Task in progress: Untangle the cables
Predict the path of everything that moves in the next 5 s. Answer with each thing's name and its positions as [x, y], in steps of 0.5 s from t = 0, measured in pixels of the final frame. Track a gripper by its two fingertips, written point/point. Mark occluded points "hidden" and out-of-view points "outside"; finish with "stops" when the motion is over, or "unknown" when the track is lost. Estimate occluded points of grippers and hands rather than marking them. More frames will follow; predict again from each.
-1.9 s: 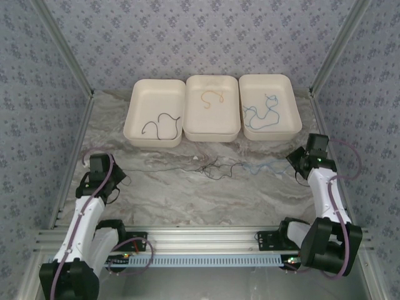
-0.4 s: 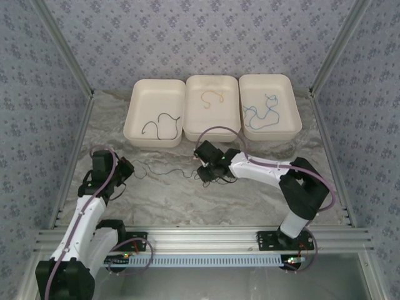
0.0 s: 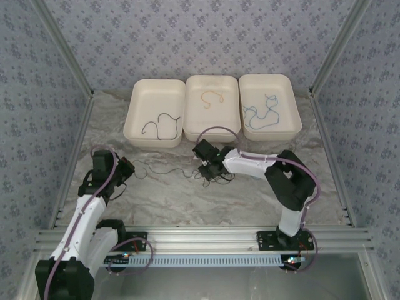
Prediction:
black cable: [169, 172] [161, 164] [139, 176] [150, 162] [171, 155] [188, 158] [174, 171] [171, 172] [171, 173] [171, 173] [175, 168]
black cable: [214, 177] [230, 168] [244, 167] [234, 168] stops
blue cable: [247, 169] [258, 167] [268, 171] [258, 167] stops
robot's left gripper: [130, 166]/[131, 165] [118, 166]/[118, 166] [122, 163]/[122, 163] [141, 144]/[142, 144] [164, 128]/[165, 128] [163, 138]/[163, 138] [148, 161]/[148, 161] [144, 162]/[144, 162] stops
robot's right gripper: [208, 172]/[211, 170] [231, 157]/[231, 157] [237, 155]/[237, 155] [213, 156]/[222, 155] [220, 152]/[229, 153] [226, 155]/[234, 157] [205, 166]/[213, 165] [197, 166]/[204, 164] [198, 170]/[205, 169] [197, 170]/[202, 171] [204, 165]/[205, 165]

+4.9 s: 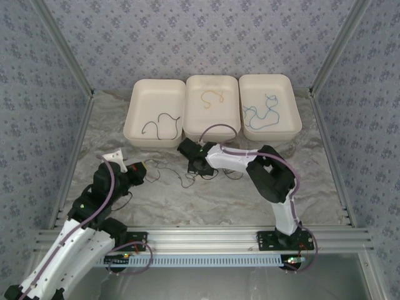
black cable: [170, 173] [194, 148] [228, 136] [290, 121] [260, 106] [218, 113] [193, 126] [185, 126] [180, 124] [158, 111] [155, 82]
robot's left gripper: [144, 164]/[144, 164] [149, 173]/[149, 173] [147, 178]/[148, 178] [155, 178]/[155, 178] [151, 149]/[155, 147] [169, 129]/[182, 132] [176, 99]/[196, 107] [183, 100]/[192, 103] [174, 89]/[175, 89] [153, 65]/[154, 65] [134, 10]/[134, 10]
robot's right gripper: [200, 169]/[201, 169] [255, 109]/[255, 109] [305, 81]/[306, 81] [320, 67]/[320, 67] [295, 34]/[295, 34] [222, 46]/[222, 46] [183, 66]/[183, 66] [179, 70]/[179, 70] [185, 68]/[186, 69] [211, 77]/[221, 82] [224, 107]/[234, 112]

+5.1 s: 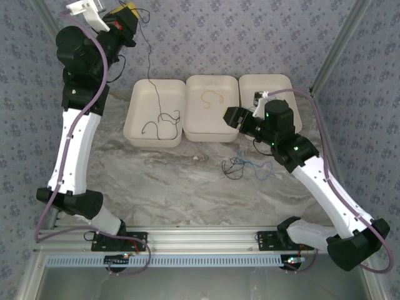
black cable: [154, 76] [157, 91] [161, 108] stops
black cable: [234, 168] [234, 168] [234, 168] [234, 168] [234, 168] [234, 168] [234, 168] [234, 168] [234, 168] [225, 165] [210, 159]
blue cable: [256, 166] [256, 166] [256, 166] [256, 166] [256, 166] [256, 166] [256, 166] [256, 166] [256, 166] [253, 160] [248, 151]
robot's left gripper: [131, 6]/[132, 5] [148, 39]/[148, 39] [163, 77]/[163, 77] [152, 85]/[162, 80] [141, 90]/[149, 85] [196, 168]/[205, 168] [221, 164]/[231, 161] [225, 169]/[229, 168] [227, 170]/[229, 170] [223, 170]/[223, 170] [177, 167]/[178, 167]
robot's right gripper: [225, 112]/[235, 116] [230, 125]/[240, 130] [232, 130]/[243, 134] [235, 132]/[245, 137] [244, 139]/[255, 144] [247, 165]/[257, 171] [253, 160]/[261, 167] [248, 158]/[254, 167] [249, 159]/[251, 168] [251, 161]/[251, 162] [268, 134]/[268, 134]

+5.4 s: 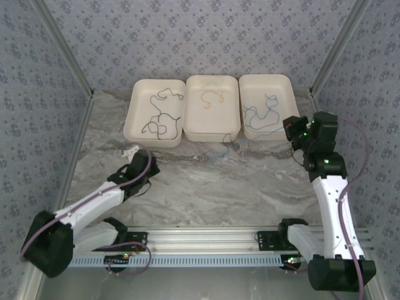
black cable: [199, 154] [148, 172] [150, 159] [172, 162] stops
blue cable: [244, 143] [257, 149] [266, 154] [250, 154] [240, 153] [229, 151] [242, 150] [244, 149] [244, 148] [245, 147] [253, 138]
robot's left gripper: [151, 164]/[151, 163] [123, 165]/[123, 165] [156, 159]/[157, 158] [165, 165]/[178, 162] [159, 161]/[174, 158] [157, 160]/[167, 158] [191, 181]/[199, 185] [213, 166]/[225, 176] [214, 171]/[222, 183] [216, 163]/[223, 176] [211, 176]/[211, 176]
robot's right gripper: [285, 121]/[285, 121] [282, 121]/[282, 121] [265, 127]/[265, 127] [262, 121]/[262, 121] [252, 113]/[253, 113] [245, 110]/[245, 110] [263, 116]/[263, 116] [265, 118]/[265, 119] [263, 119]/[264, 120] [263, 118]/[263, 118] [284, 102]/[284, 102]

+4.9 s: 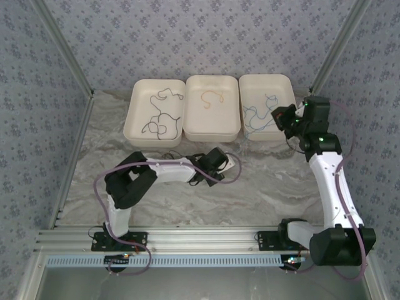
blue cable: [248, 141] [274, 127] [271, 114] [269, 105] [268, 104] [260, 111] [255, 115] [254, 116] [254, 116] [254, 116] [256, 113]
robot's left gripper: [217, 172]/[217, 172] [208, 188]/[209, 189] [219, 186]/[219, 186] [258, 130]/[258, 130] [266, 120]/[269, 121] [245, 128]/[258, 131] [191, 129]/[204, 127] [162, 154]/[172, 150] [164, 156]/[175, 153] [163, 155]/[172, 152] [163, 158]/[172, 156]
robot's right gripper: [272, 113]/[272, 113] [330, 69]/[330, 69] [318, 57]/[318, 57] [296, 48]/[296, 48] [282, 62]/[282, 62] [269, 74]/[272, 78] [271, 90]/[279, 97] [264, 98]/[272, 104] [251, 101]/[254, 113] [246, 104]/[246, 113] [258, 99]/[258, 99]

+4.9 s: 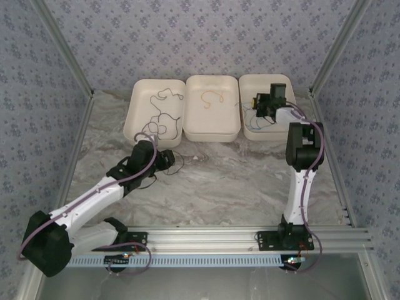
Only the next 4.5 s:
black cable: [172, 162] [172, 162] [172, 162] [171, 162] [170, 164] [169, 167] [169, 168] [182, 165] [193, 163] [209, 164]
robot's left gripper: [163, 157]/[171, 155] [163, 160]/[172, 157] [157, 164]/[166, 160] [160, 168]/[168, 165] [160, 173]/[161, 173] [157, 178]/[157, 178] [156, 178]/[157, 178] [154, 179]/[154, 179] [154, 175]/[154, 175] [187, 166]/[187, 166]
robot's right gripper: [253, 102]/[253, 102] [270, 92]/[270, 93] [268, 86]/[269, 100] [231, 140]/[240, 147] [206, 167]/[218, 170] [173, 156]/[184, 152] [172, 161]/[178, 158] [188, 159]/[188, 159] [213, 154]/[213, 155] [247, 147]/[247, 147]

